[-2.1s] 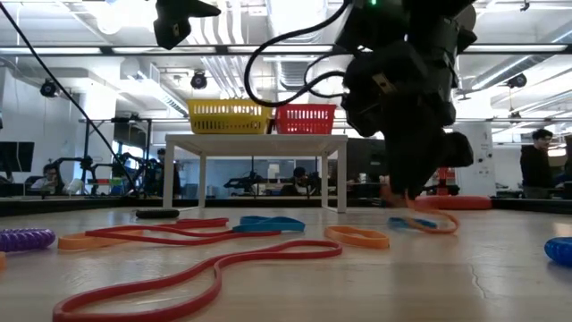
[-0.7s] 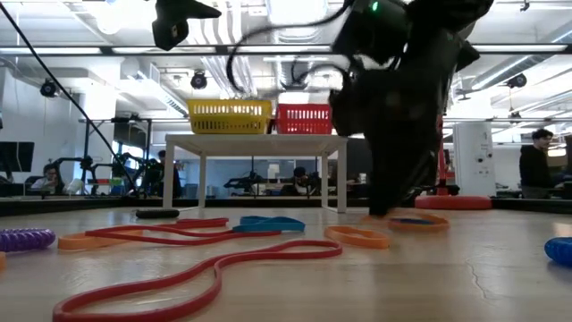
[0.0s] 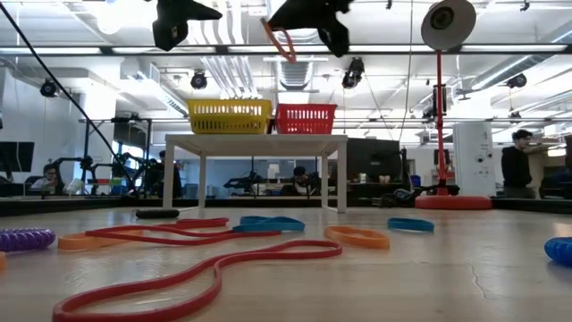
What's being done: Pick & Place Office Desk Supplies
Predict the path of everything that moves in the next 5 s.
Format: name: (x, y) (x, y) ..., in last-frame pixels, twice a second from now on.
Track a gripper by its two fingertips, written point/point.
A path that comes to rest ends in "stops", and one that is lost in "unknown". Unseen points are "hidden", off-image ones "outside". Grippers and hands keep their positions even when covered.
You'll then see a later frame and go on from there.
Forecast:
orange rubber band: (280, 41) (292, 89) (303, 114) hidden hidden hidden hidden hidden hidden hidden hidden
blue spiral hair tie: (565, 251) (565, 251) (565, 251) (565, 251) (565, 251) (565, 252) (564, 254) (562, 257) (565, 260) (505, 126) hidden
robot's left gripper: (220, 16)/outside (221, 16)/outside (221, 18)/outside (221, 18)/outside (220, 20)/outside (219, 22)/outside (218, 23)/outside (218, 24)/(219, 0) (218, 24)/(219, 0) (218, 24)/(219, 0) outside
robot's right gripper: (271, 30)/(271, 30) (296, 92)/(296, 92) (300, 115)/(301, 115) (298, 63)/(308, 74) (371, 43)/(380, 66) outside outside outside outside outside outside

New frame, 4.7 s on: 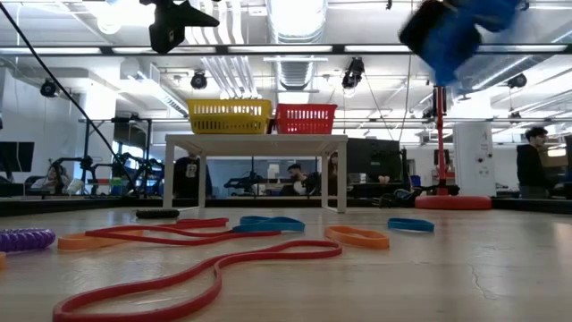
blue spiral hair tie: (465, 36) hidden hidden hidden (220, 9) (236, 88) hidden hidden hidden hidden hidden
robot's left gripper: (218, 24)/(219, 0) outside outside outside (224, 24)/(224, 20) (233, 91)/(235, 90) (231, 129)/(235, 128) (224, 107)/(234, 103) (206, 44)/(213, 37) (196, 42)/(199, 34) (190, 68)/(192, 56)
robot's right gripper: (488, 15)/(487, 15) outside outside outside outside/(320, 19) (352, 7)/(351, 25) outside outside (365, 35)/(367, 48) (399, 145)/(417, 158) (399, 216)/(418, 216)

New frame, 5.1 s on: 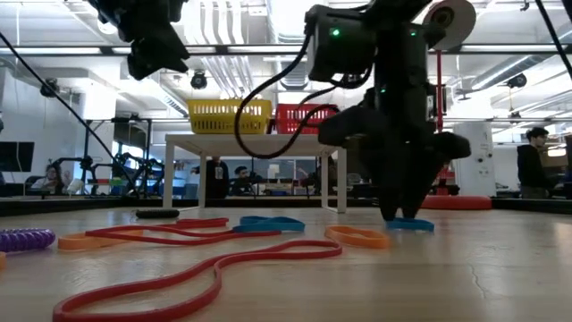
blue rubber band: (411, 224) (381, 188) (311, 67) (277, 19) (304, 84) hidden hidden hidden hidden hidden hidden
robot's left gripper: (186, 71)/(187, 59) (180, 62)/(179, 49) (202, 42)/(201, 27) (247, 23)/(246, 2) (248, 17)/outside (233, 31)/(235, 5) (174, 91)/(181, 71) (142, 167)/(132, 161) (152, 200)/(150, 199) (154, 213)/(153, 215) (155, 218)/(154, 217)
robot's right gripper: (392, 220)/(409, 220) (377, 202)/(378, 202) (288, 74)/(288, 74) (270, 15)/(270, 15) (302, 83)/(302, 83) (305, 114)/(308, 116) (294, 65)/(303, 74) outside/(333, 6) outside/(342, 4) outside outside

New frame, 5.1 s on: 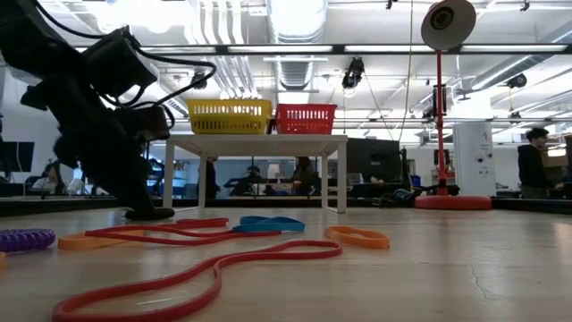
black hair tie: (149, 214) (190, 82) hidden (258, 90) hidden hidden hidden hidden hidden hidden hidden
purple spiral hair tie: (22, 240) (22, 240) (22, 240) (22, 240) (22, 240) (22, 240) (22, 240) (22, 240) (22, 240) (22, 240) (17, 225)
robot's left gripper: (152, 217)/(152, 217) (182, 58)/(181, 55) outside (263, 84)/(263, 83) (260, 122)/(261, 121) (255, 124)/(261, 120) (240, 59)/(244, 52) (194, 4)/outside (71, 92)/(59, 70) (58, 206)/(43, 198) (43, 248)/(15, 246)
robot's right gripper: outside outside outside outside outside outside outside/(341, 4) (319, 4)/(324, 20) outside/(323, 5) (339, 1)/(341, 14) (339, 1)/(342, 13)

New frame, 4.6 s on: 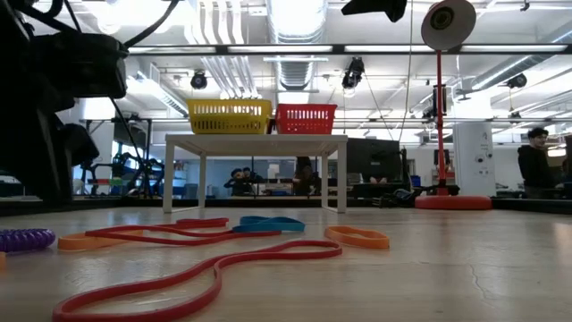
purple spiral hair tie: (22, 240) (16, 221) (9, 202) (154, 58) hidden hidden hidden hidden hidden hidden hidden
robot's left gripper: (62, 208)/(46, 198) (42, 250)/(15, 249) (1, 195)/outside (158, 58)/(157, 57) (273, 56)/(274, 55) (230, 108)/(230, 108) (222, 125)/(223, 125) (218, 107)/(225, 104) (203, 39)/(208, 31) (149, 54)/(152, 36) (92, 96)/(89, 79)
robot's right gripper: (339, 0)/(342, 13) (339, 3)/(342, 15) (339, 6)/(342, 17) (334, 9)/(340, 22) outside/(363, 7) outside/(364, 5) outside/(365, 5) outside/(365, 8) (356, 32)/(363, 48) (331, 60)/(339, 85) (321, 169)/(348, 183)

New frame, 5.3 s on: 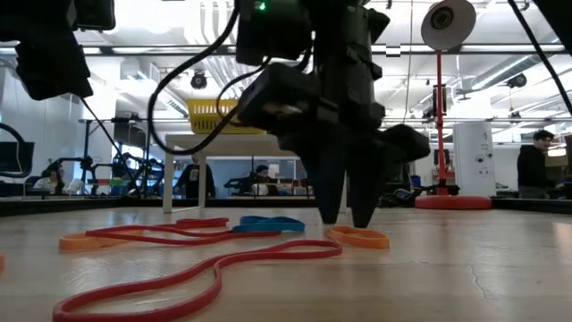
orange rubber band: (357, 237) (330, 170) (304, 102) (292, 72) (302, 101) hidden hidden hidden hidden hidden hidden
long red rubber band: (197, 278) (197, 278) (197, 278) (197, 278) (197, 278) (197, 278) (197, 278) (197, 278) (197, 278) (197, 278) (227, 275)
robot's left gripper: (90, 96)/(86, 78) (88, 96)/(82, 79) (88, 96)/(82, 78) (94, 93)/(92, 75) (105, 91)/(107, 72) (115, 87)/(120, 69) (116, 86)/(120, 68) (118, 82)/(115, 65) (68, 74)/(55, 51) (30, 63)/(14, 34) (23, 62)/(9, 32)
robot's right gripper: (333, 219)/(360, 224) (345, 238)/(348, 239) (309, 102)/(309, 102) (291, 52)/(291, 52) (301, 94)/(301, 94) (298, 116)/(298, 117) (293, 94)/(304, 101) (271, 20)/(282, 36) (314, 21)/(311, 47) (302, 140)/(262, 158) (256, 256)/(233, 248)

